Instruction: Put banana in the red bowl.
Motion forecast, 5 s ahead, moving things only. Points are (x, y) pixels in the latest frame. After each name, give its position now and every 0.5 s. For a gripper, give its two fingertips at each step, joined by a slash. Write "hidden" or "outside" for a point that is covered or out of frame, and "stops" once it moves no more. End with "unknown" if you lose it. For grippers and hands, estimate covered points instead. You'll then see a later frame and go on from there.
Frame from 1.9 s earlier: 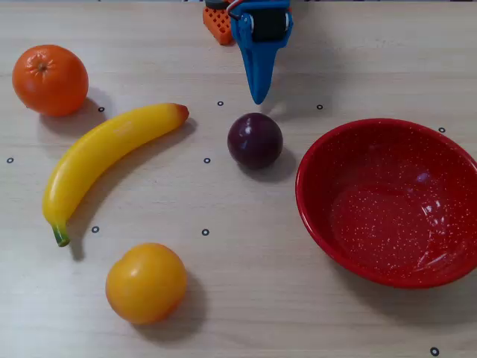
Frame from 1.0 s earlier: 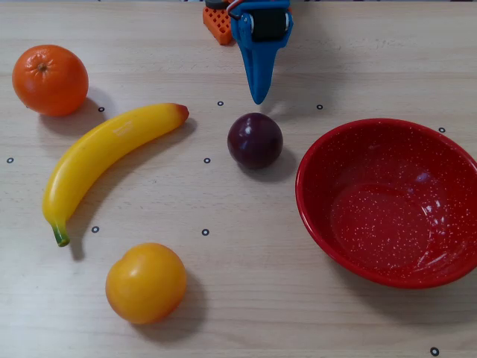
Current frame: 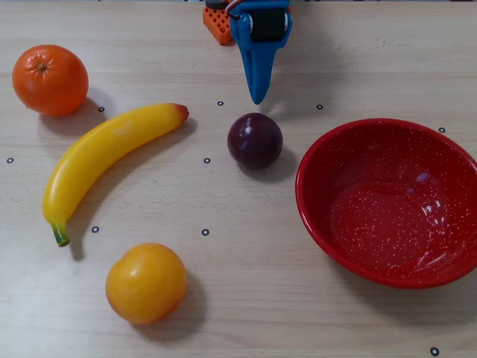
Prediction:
blue robot gripper: (256, 101)/(258, 103) (256, 101)/(258, 103) (253, 91)/(256, 94) (235, 75)/(238, 76) (194, 75)/(198, 77) (153, 80)/(161, 87) (107, 104)/(136, 128) (94, 111)/(130, 138) (87, 114)/(130, 140) (88, 117)/(132, 144) (94, 126)/(136, 156)

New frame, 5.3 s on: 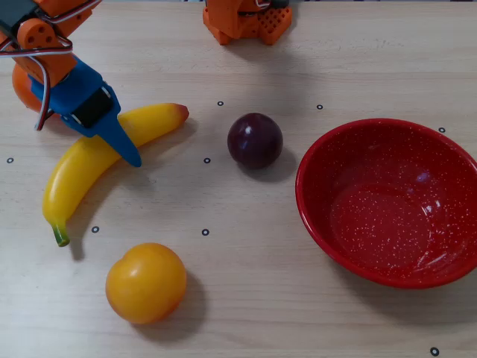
yellow banana: (103, 151) (103, 151) (98, 148) (97, 150) (110, 146) (100, 118) (144, 107) (231, 113) (319, 114) (383, 112) (390, 133)
blue robot gripper: (97, 133)/(138, 165) (97, 133)/(130, 169) (98, 133)/(121, 166) (97, 135)/(118, 170) (109, 132)/(133, 166) (100, 105)/(124, 140) (137, 94)/(170, 130) (209, 97)/(256, 134) (289, 99)/(345, 137) (359, 100)/(412, 139) (371, 119)/(413, 158)

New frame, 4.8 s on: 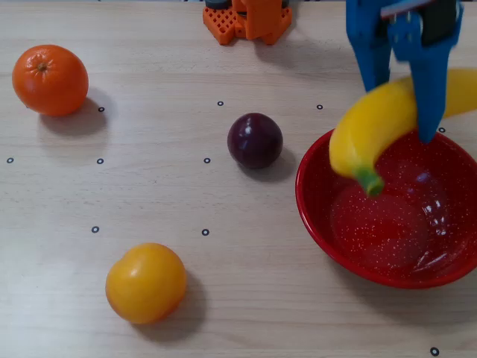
yellow banana: (399, 113) (377, 162) (385, 175) (402, 177) (397, 175) (396, 175) (397, 176) (399, 177) (400, 177) (400, 177) (395, 176)
blue robot gripper: (380, 102)/(426, 142) (359, 145)/(395, 183) (358, 156)/(405, 188) (372, 168)/(422, 188) (364, 154)/(376, 157) (319, 107)/(324, 107) (293, 102)/(298, 103) (268, 97)/(272, 99) (247, 96)/(250, 98) (244, 107)/(245, 110) (242, 108)/(244, 110)

